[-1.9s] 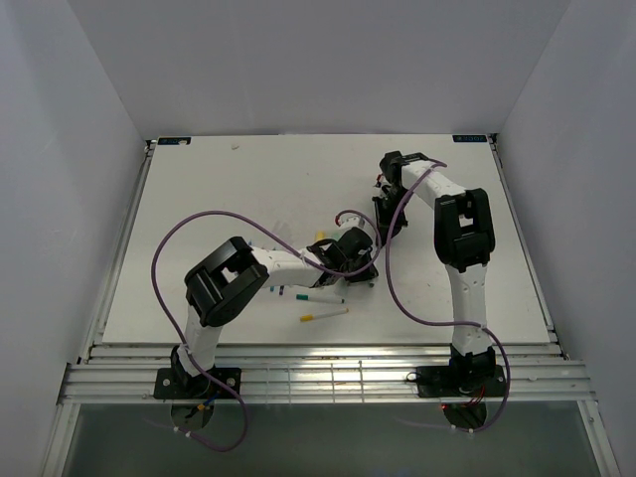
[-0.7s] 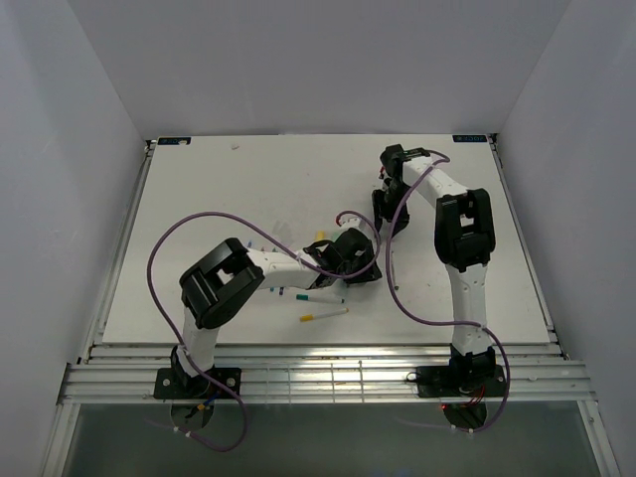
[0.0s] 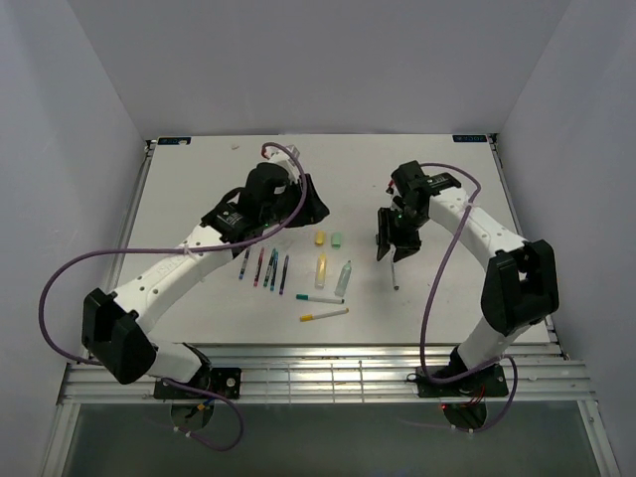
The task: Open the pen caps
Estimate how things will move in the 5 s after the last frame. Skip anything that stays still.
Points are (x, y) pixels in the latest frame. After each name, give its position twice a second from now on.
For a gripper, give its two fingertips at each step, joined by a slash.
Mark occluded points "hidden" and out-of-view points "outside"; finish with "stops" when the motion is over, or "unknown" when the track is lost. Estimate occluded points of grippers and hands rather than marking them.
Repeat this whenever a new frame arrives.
white marker with teal end: (321, 299) (321, 299) (321, 299) (320, 301) (320, 302) (320, 302) (318, 303) (317, 301) (329, 277) (344, 262) (341, 265)
teal marker cap: (302, 297) (302, 297) (302, 297) (302, 298) (301, 298) (301, 298) (300, 298) (300, 292) (315, 264) (334, 242) (332, 244)
robot's left gripper: (312, 213)/(328, 211) (254, 228)/(277, 221) (237, 243)/(261, 235) (239, 246)/(264, 238) (242, 250)/(266, 242) (242, 250)/(266, 242) (242, 251)/(266, 242) (241, 251)/(265, 243) (250, 224)/(275, 213) (289, 224)/(304, 217) (322, 238)/(330, 229)
robot's right gripper: (378, 259)/(392, 260) (319, 277)/(331, 272) (324, 294)/(332, 288) (325, 298)/(332, 291) (320, 291)/(327, 284) (318, 298)/(323, 292) (323, 307)/(327, 302) (320, 305)/(320, 304) (318, 271)/(319, 270) (352, 281)/(353, 281) (339, 271)/(340, 270)

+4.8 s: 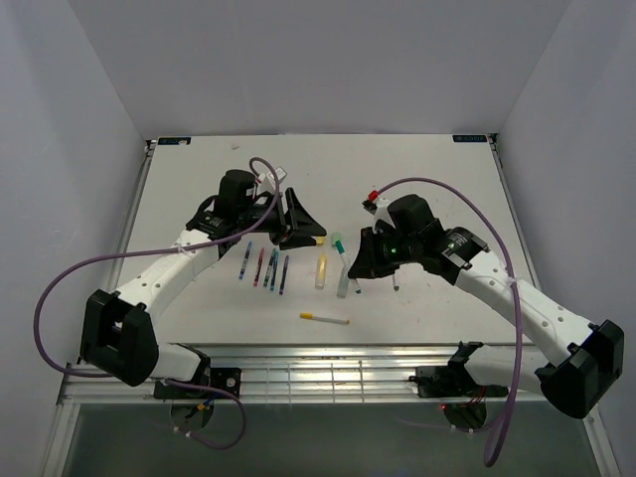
white marker with teal end: (349, 267) (332, 262) (330, 261) (331, 260) (346, 259) (399, 268) (405, 267) stops
teal marker cap: (339, 246) (325, 241) (324, 239) (327, 238) (327, 231) (321, 210) (336, 232) (354, 232) (355, 232) (360, 233) (388, 237)
robot's left gripper: (316, 241)/(325, 232) (327, 239)/(334, 230) (329, 236)/(332, 233) (331, 236)/(331, 236) (331, 214)/(331, 214) (324, 207)/(324, 206) (345, 238)/(345, 238) (360, 229)/(361, 229) (360, 229)/(360, 229) (364, 231)/(365, 231) (390, 234)/(391, 233)
robot's right gripper: (350, 274)/(350, 274) (332, 268)/(332, 268) (329, 262)/(330, 262) (322, 258)/(327, 259) (332, 255)/(334, 254) (395, 266)/(398, 266) (402, 265)/(404, 266) (403, 266)/(405, 266) (399, 268)/(407, 268) (418, 243)/(428, 244) (423, 267)/(433, 270)

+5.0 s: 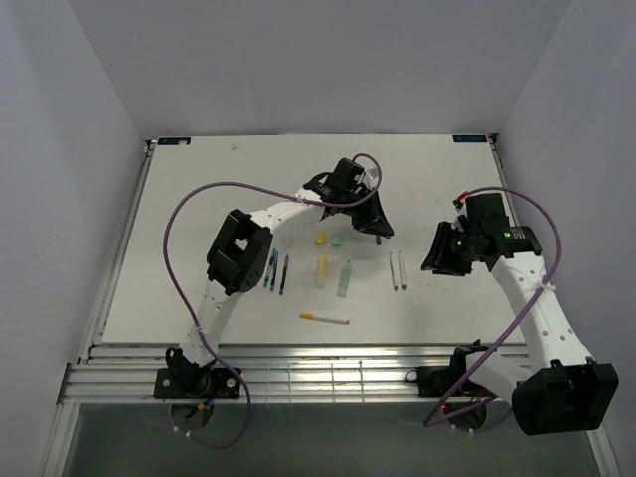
robot's left gripper: (390, 234)/(391, 233) (394, 236)/(395, 235) (394, 235)/(395, 235) (391, 243)/(393, 242) (389, 245)/(395, 242) (391, 242)/(397, 239) (384, 188)/(391, 186) (283, 211)/(299, 207) (278, 225)/(293, 221) (276, 226)/(291, 222) (268, 215)/(285, 210)
robot's right gripper: (423, 267)/(433, 270) (423, 275)/(433, 279) (424, 277)/(434, 281) (424, 278)/(435, 282) (424, 279)/(434, 283) (424, 282)/(435, 286) (412, 279)/(423, 281) (347, 309)/(361, 302) (332, 318)/(341, 309) (327, 324)/(334, 316) (326, 325)/(326, 324)

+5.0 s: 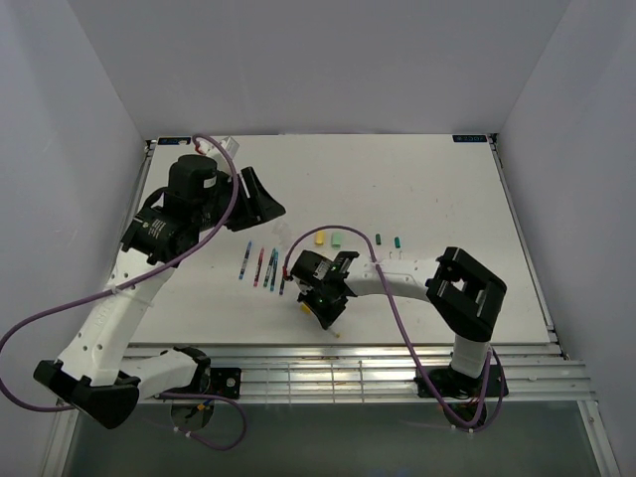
white marker with yellow end: (320, 320) (330, 271) (329, 257) (324, 257) (322, 257) (321, 253) (325, 248) (330, 249) (317, 255) (324, 245) (324, 244)
yellow marker cap: (305, 308) (321, 253) (322, 237) (317, 237) (315, 236) (314, 233) (317, 229) (318, 230) (304, 236) (313, 225) (315, 223)
robot's left gripper: (267, 213)/(283, 208) (288, 216)/(304, 210) (311, 238)/(322, 230) (315, 239)/(325, 231) (320, 231)/(322, 229) (320, 232)/(322, 230) (318, 228)/(320, 225) (323, 226)/(325, 224) (313, 214)/(323, 202) (312, 219)/(320, 208) (313, 223)/(319, 213)
robot's right gripper: (326, 324)/(327, 323) (333, 276)/(334, 275) (331, 264)/(331, 264) (323, 261)/(323, 261) (321, 259)/(321, 259) (313, 254)/(314, 255) (325, 249)/(327, 248) (324, 250)/(326, 249) (311, 256)/(313, 257) (317, 244)/(318, 245) (316, 241)/(317, 242)

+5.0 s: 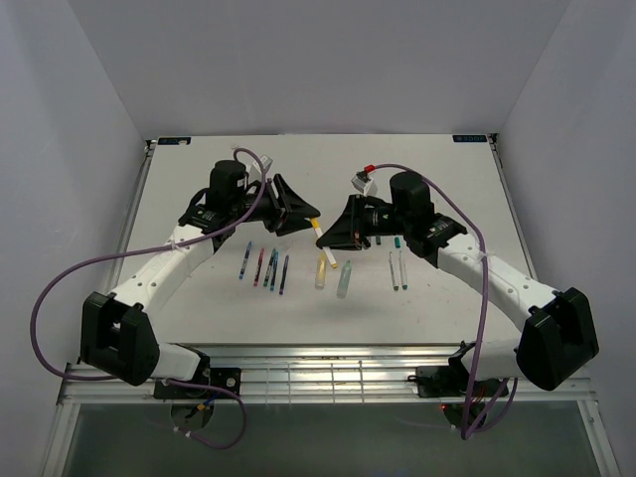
white marker with yellow end: (324, 243) (323, 247) (321, 244) (318, 239) (322, 236) (332, 245) (363, 277) (383, 284) (385, 282) (382, 273) (381, 276)
yellow marker cap: (315, 223) (315, 227) (313, 224) (311, 219) (314, 215) (318, 218) (321, 214) (331, 227) (327, 237) (327, 242) (341, 243)
robot's left gripper: (312, 223)/(319, 213) (314, 224)/(319, 215) (316, 224)/(321, 216) (318, 221)/(319, 220) (315, 208)/(315, 207) (319, 215)/(320, 214) (321, 211)/(322, 210) (335, 222)/(336, 221) (331, 233)/(332, 232) (330, 238)/(331, 238) (339, 238)/(340, 237)
robot's right gripper: (317, 243)/(318, 244) (317, 247)/(318, 248) (314, 243)/(315, 244) (313, 241)/(313, 243) (316, 230)/(319, 230) (327, 243)/(330, 242) (359, 277)/(362, 276) (381, 284)/(384, 284) (383, 282)/(386, 281) (378, 275)/(384, 275) (371, 263)/(383, 263)

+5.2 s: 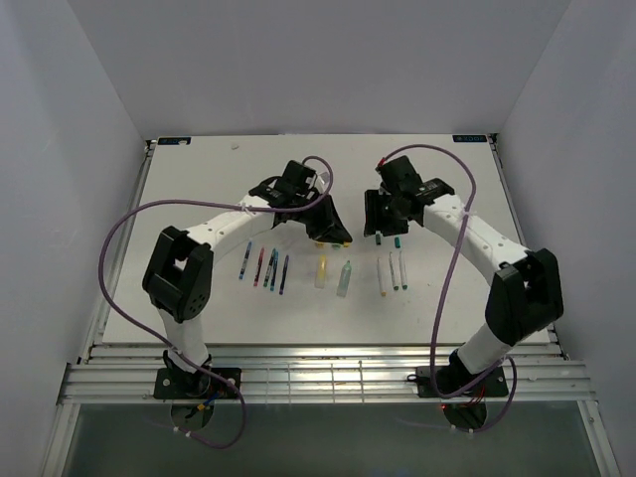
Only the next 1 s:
yellow marker cap: (346, 243) (359, 242) (366, 250)
robot's left gripper: (349, 241)/(350, 240) (362, 241)/(363, 241) (368, 250)/(369, 249)
robot's right gripper: (367, 234)/(384, 234) (399, 260)/(421, 262) (408, 268)/(430, 272)

